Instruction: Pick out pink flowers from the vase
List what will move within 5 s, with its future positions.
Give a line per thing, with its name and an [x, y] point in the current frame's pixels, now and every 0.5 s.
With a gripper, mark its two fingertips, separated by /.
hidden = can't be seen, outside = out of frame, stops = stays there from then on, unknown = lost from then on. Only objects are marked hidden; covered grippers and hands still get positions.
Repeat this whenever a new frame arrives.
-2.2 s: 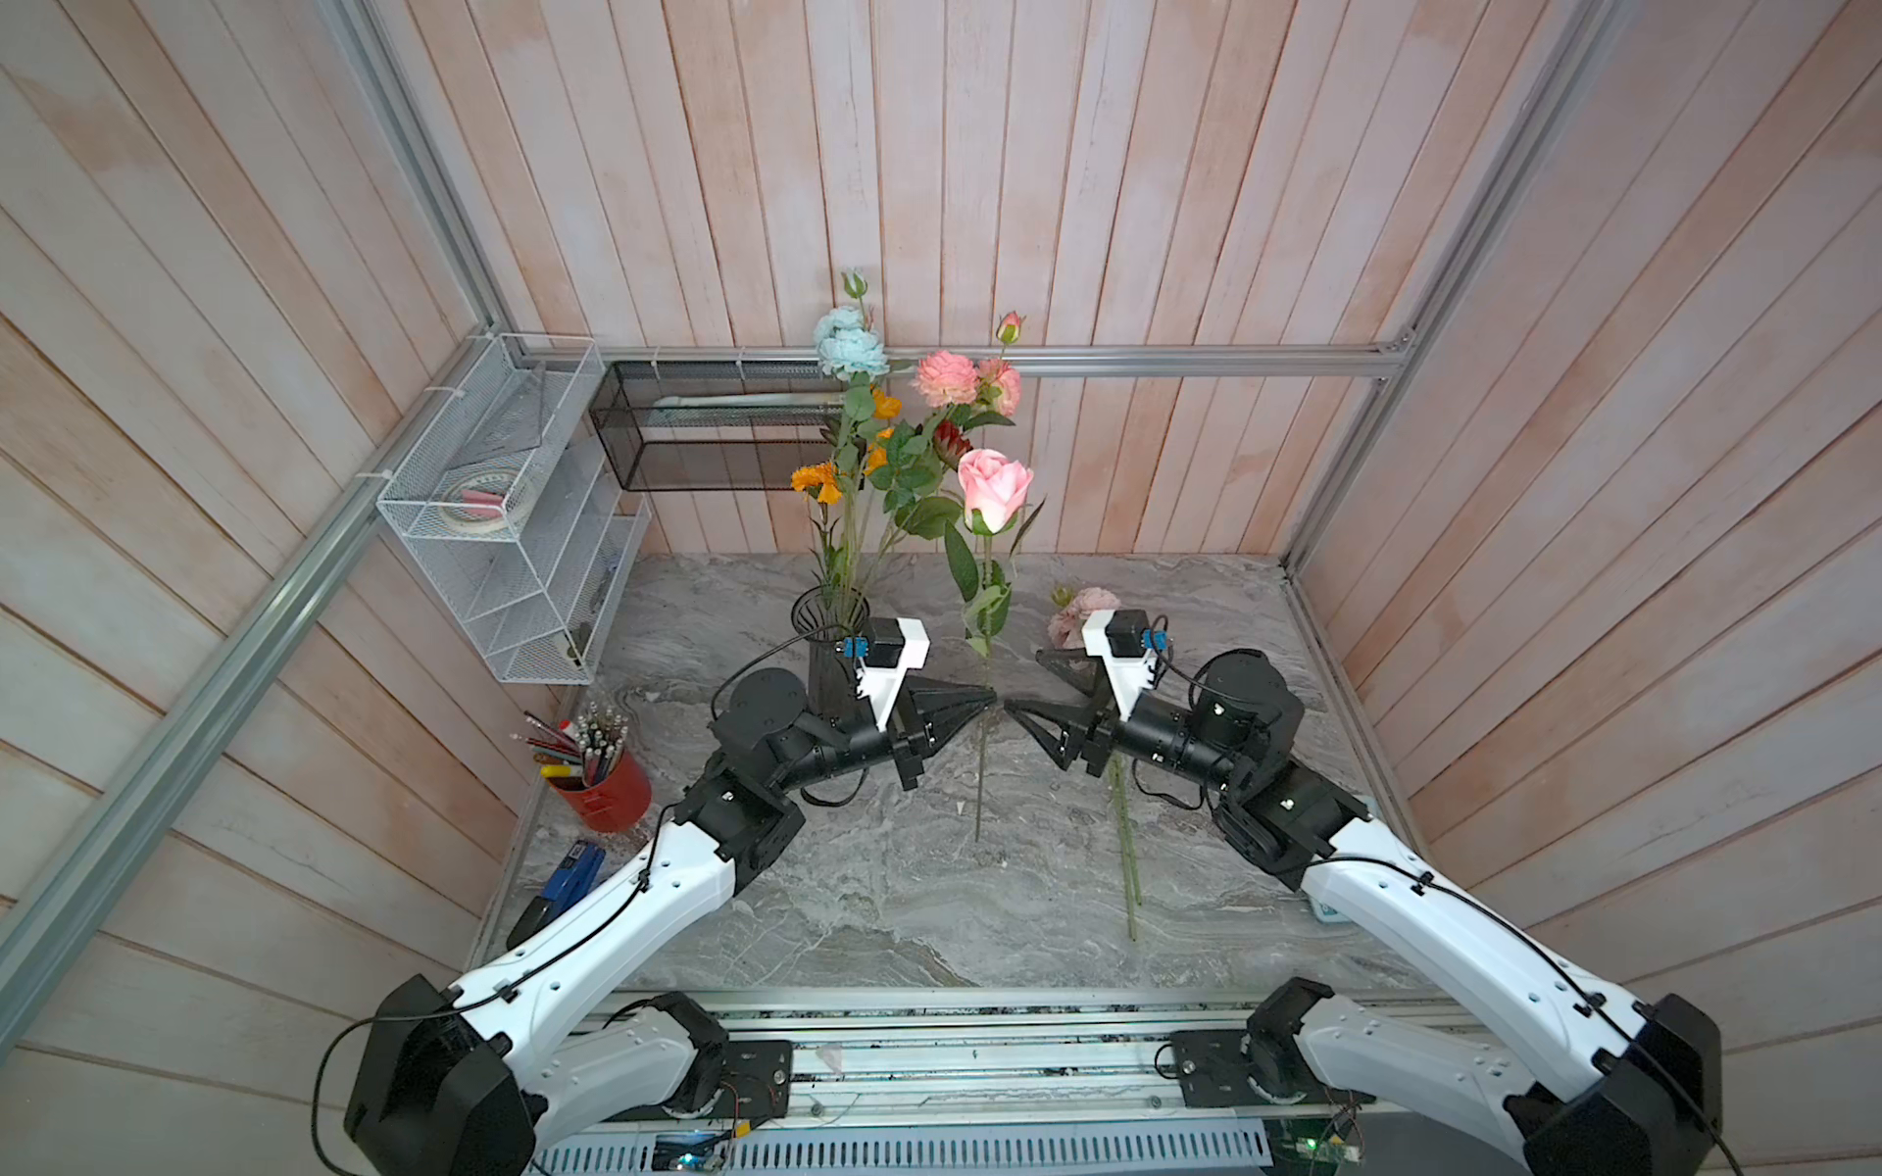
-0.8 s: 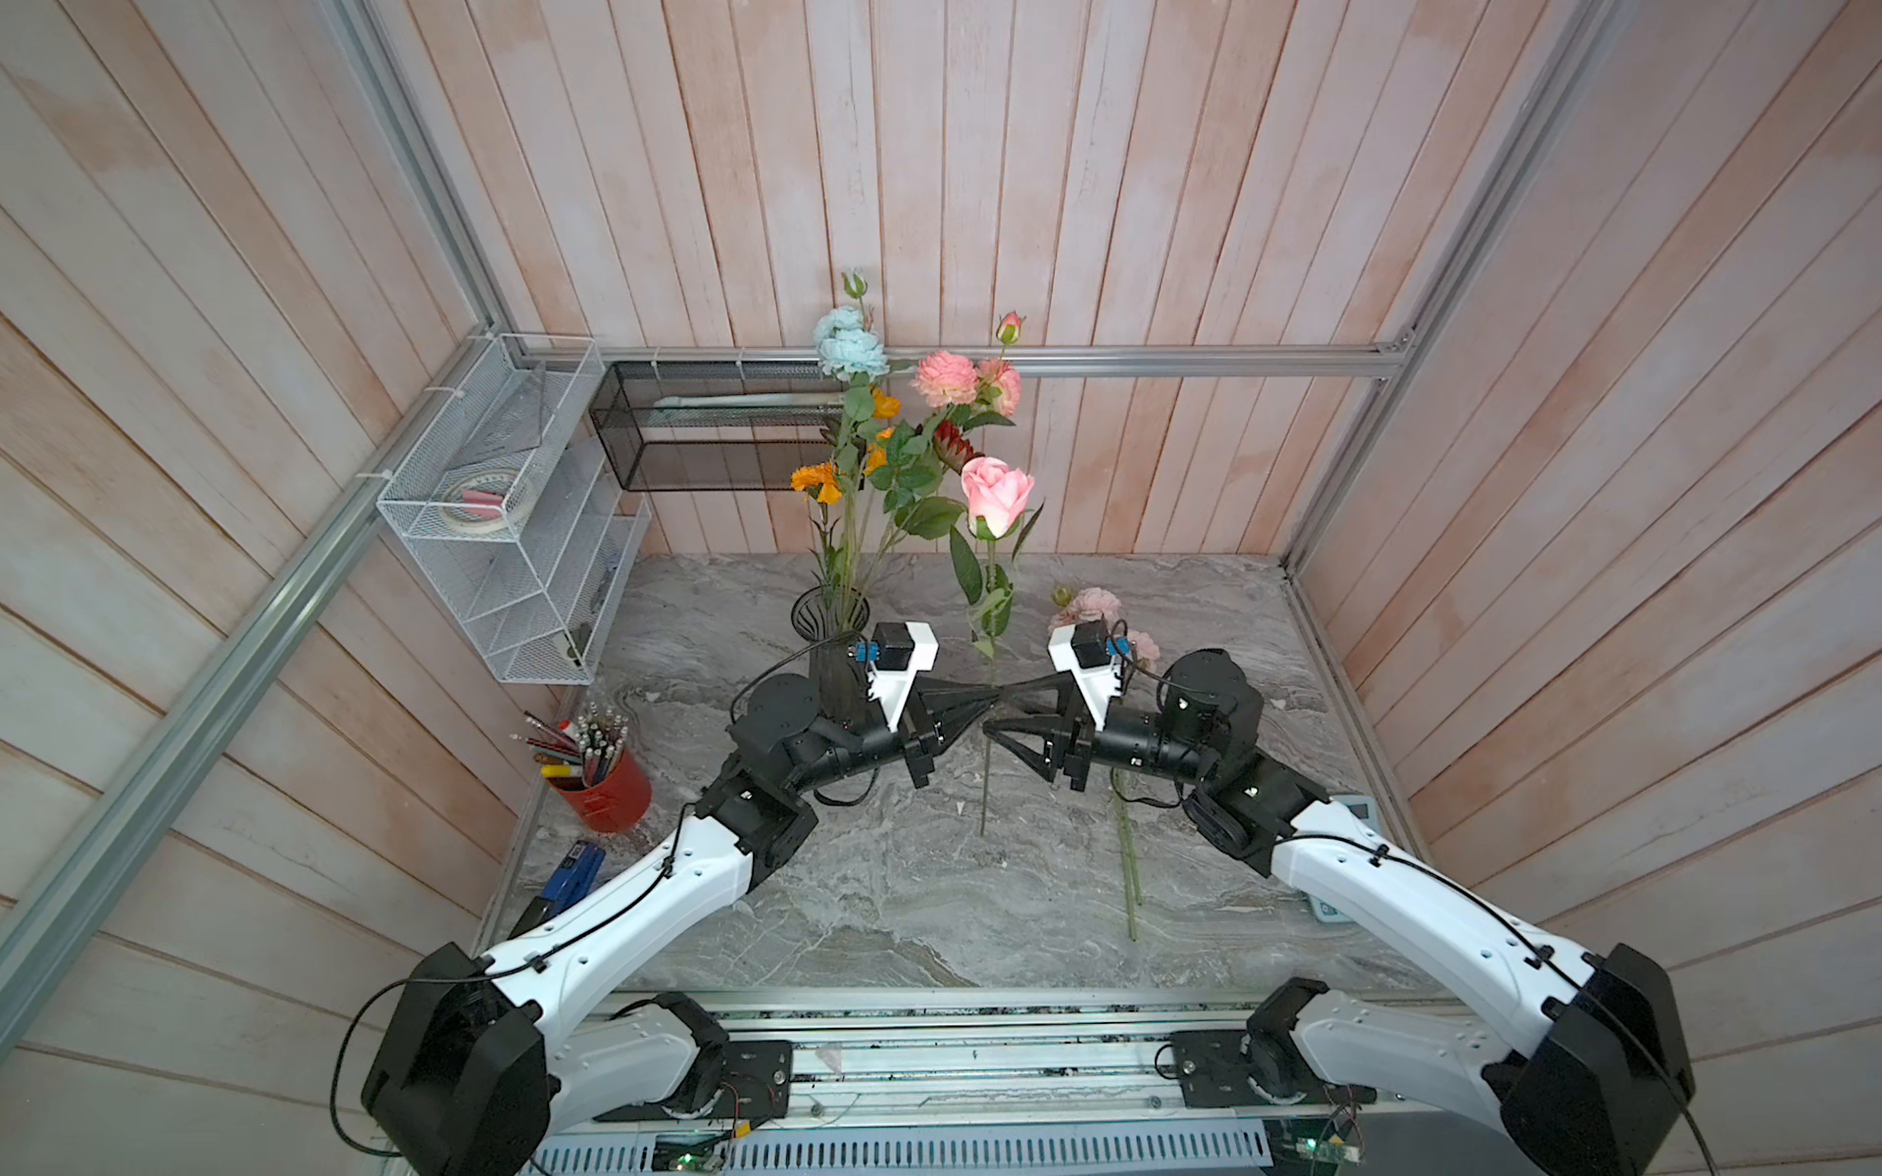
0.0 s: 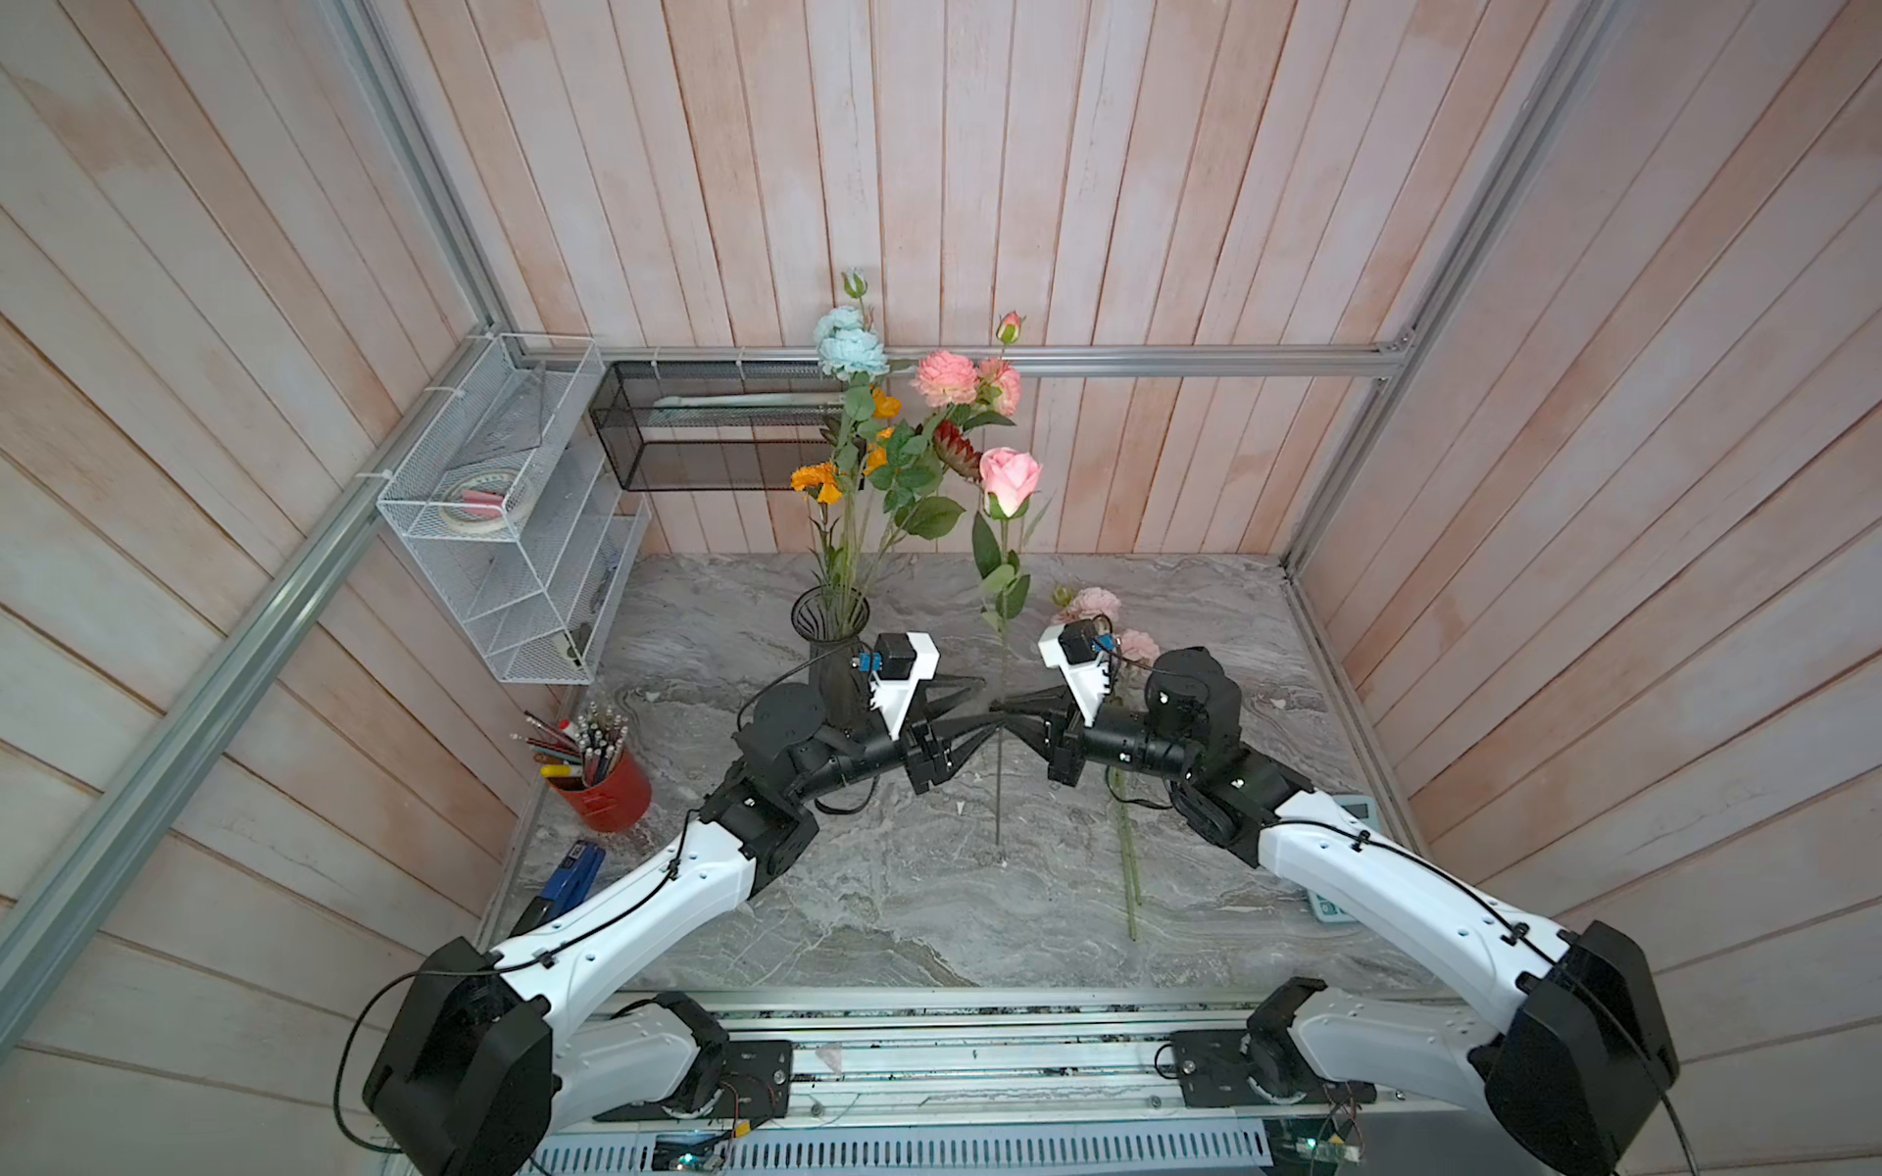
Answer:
light pink rose: [1003, 629] [1064, 668] [1126, 707] [1131, 726] [1126, 738] stops
robot's left gripper: [984, 683]/[1004, 717] [964, 723]/[1008, 787] [962, 733]/[1007, 795] [956, 728]/[1005, 785] [951, 729]/[1001, 786] [950, 730]/[999, 784] [922, 684]/[965, 715] [855, 608]/[891, 623] [853, 575]/[884, 588] [851, 560]/[875, 569] [870, 549]/[888, 557]
robot's right gripper: [992, 710]/[994, 707] [1117, 701]/[1119, 701] [1145, 751]/[1148, 751] [1137, 774]/[1140, 774] [1133, 771]/[1137, 770] [1128, 758]/[1145, 758] [1113, 689]/[1157, 685] [1031, 713]/[1074, 691] [1014, 711]/[1053, 685] [1006, 708]/[1042, 679] [1000, 707]/[1036, 679]

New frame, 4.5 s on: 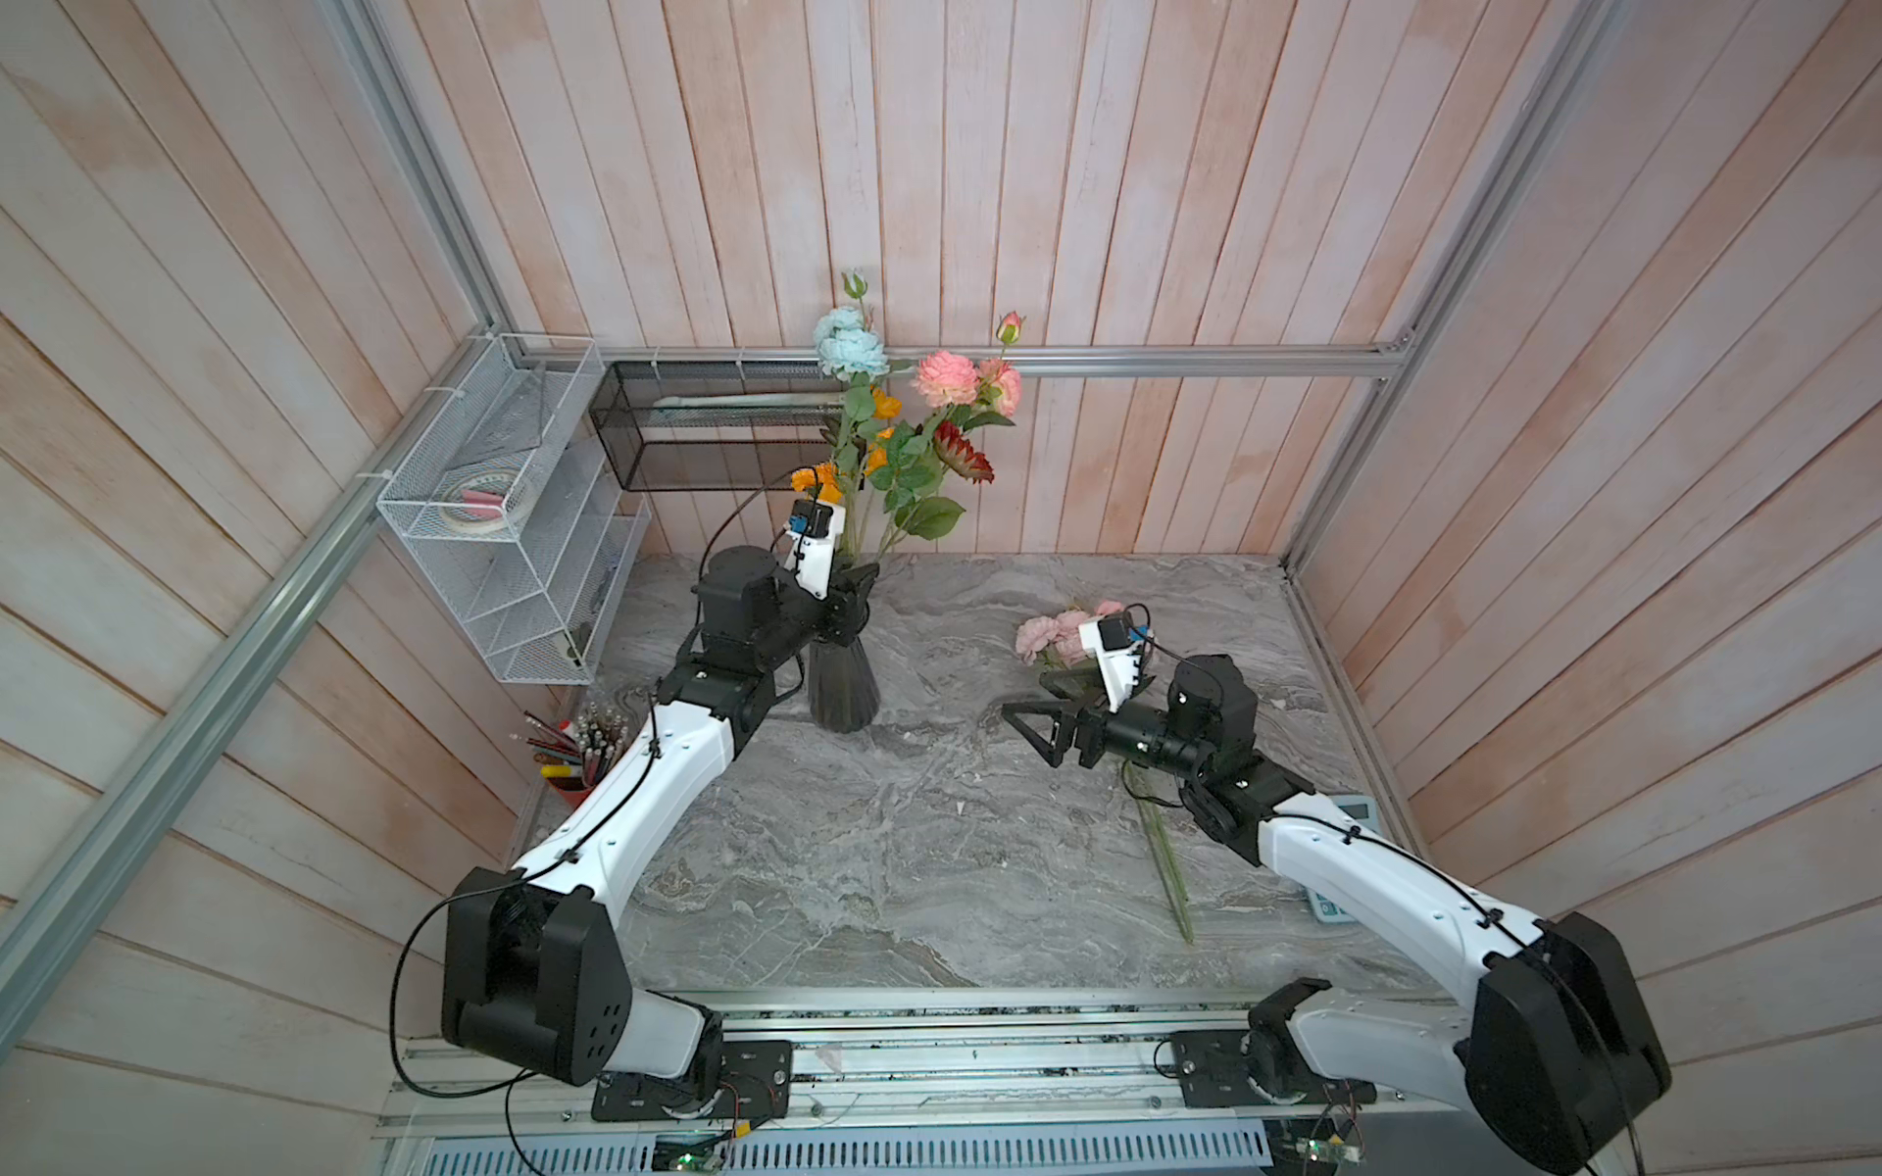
pink peony stem with two blooms and a bud: [917, 485] [917, 485] [917, 485] [917, 479] [911, 479] [903, 477] [899, 443] [890, 386] [839, 292] [934, 480] [994, 572]
robot's left gripper: [853, 559]/[876, 569] [870, 548]/[888, 556] [879, 533]/[895, 540] [886, 532]/[889, 533] [881, 538]/[882, 538] [873, 545]/[875, 546] [865, 518]/[866, 518] [854, 480]/[856, 481] [814, 443]/[817, 445] [901, 572]/[902, 573] [973, 652]/[973, 653]
robot's right gripper: [1004, 708]/[1040, 680] [1000, 707]/[1036, 679] [1000, 708]/[1036, 680] [1000, 709]/[1036, 680] [999, 709]/[1035, 681] [995, 714]/[1029, 685] [990, 718]/[1025, 688] [989, 698]/[1024, 664] [1002, 683]/[1038, 643] [1014, 672]/[1045, 630] [997, 687]/[1014, 656]

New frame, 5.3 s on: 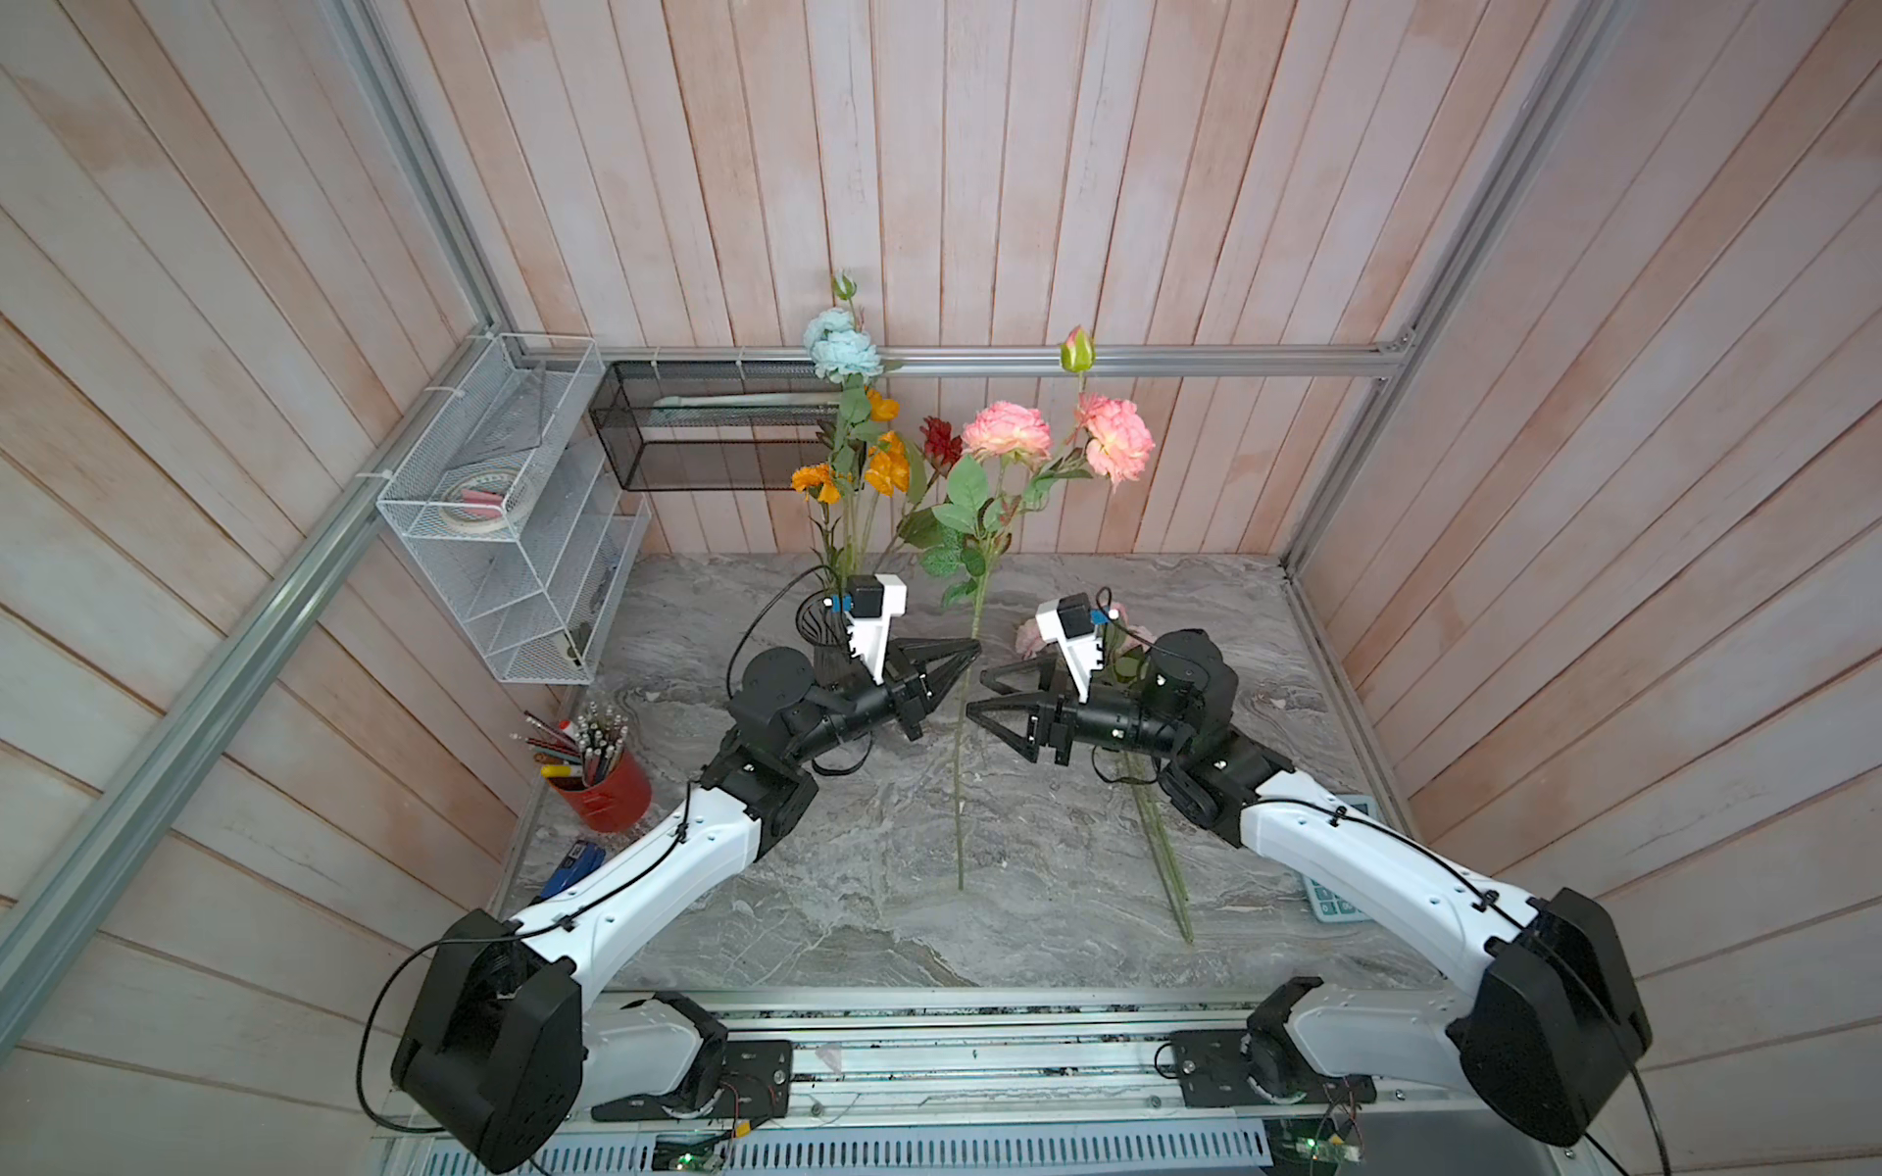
pink peony stem with two blooms and a bud: [994, 564] [988, 562] [984, 568] [1035, 556] [1107, 605] [1123, 670] [1113, 701] stops
robot's left gripper: [977, 645]/[978, 646] [975, 644]/[976, 645] [972, 652]/[973, 653] [951, 634]/[992, 673] [934, 660]/[991, 709] [899, 700]/[962, 744] [896, 705]/[959, 749] [899, 706]/[960, 750] [867, 701]/[934, 738] [651, 729]/[724, 706] [670, 722]/[737, 710]
robot's right gripper: [968, 708]/[982, 678] [962, 698]/[968, 686] [963, 691]/[964, 689] [993, 675]/[994, 673] [1093, 676]/[1096, 675] [1111, 721]/[1113, 721] [1096, 744]/[1098, 744] [1094, 742]/[1096, 743] [1097, 716]/[1128, 719] [1201, 700]/[1261, 723] [1231, 749]/[1301, 772]

